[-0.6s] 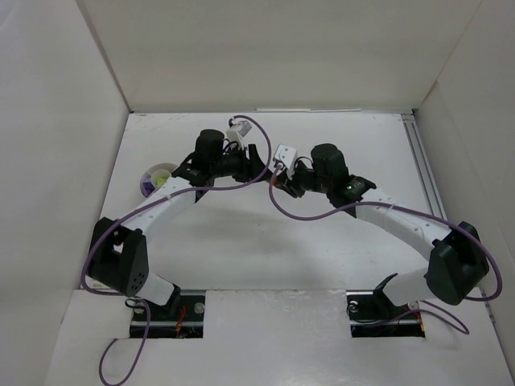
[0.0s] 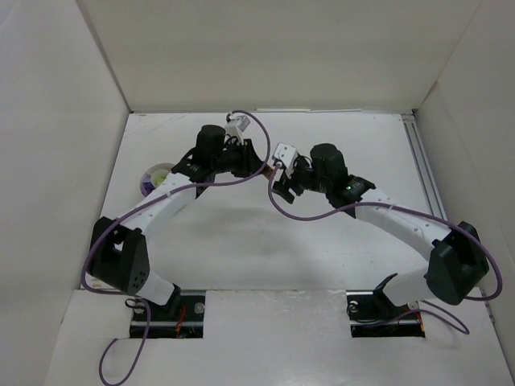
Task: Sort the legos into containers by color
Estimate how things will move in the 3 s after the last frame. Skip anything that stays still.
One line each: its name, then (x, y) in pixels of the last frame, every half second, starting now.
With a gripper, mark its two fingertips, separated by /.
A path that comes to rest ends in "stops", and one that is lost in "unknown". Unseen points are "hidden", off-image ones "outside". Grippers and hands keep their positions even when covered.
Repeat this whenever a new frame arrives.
orange-brown lego brick: (267, 171) hidden hidden (168, 163) (170, 166) hidden hidden
robot's left gripper: (264, 168)/(267, 168) (180, 150)/(184, 148) (160, 151)/(163, 148) (163, 157)/(166, 155) (163, 160)/(168, 156) (156, 159)/(173, 145) (176, 157)/(204, 143)
robot's right gripper: (271, 189)/(280, 167) (289, 175)/(305, 153) (298, 172)/(316, 152) (299, 174)/(317, 155) (299, 174)/(316, 155) (299, 175)/(316, 156) (325, 171)/(349, 157)

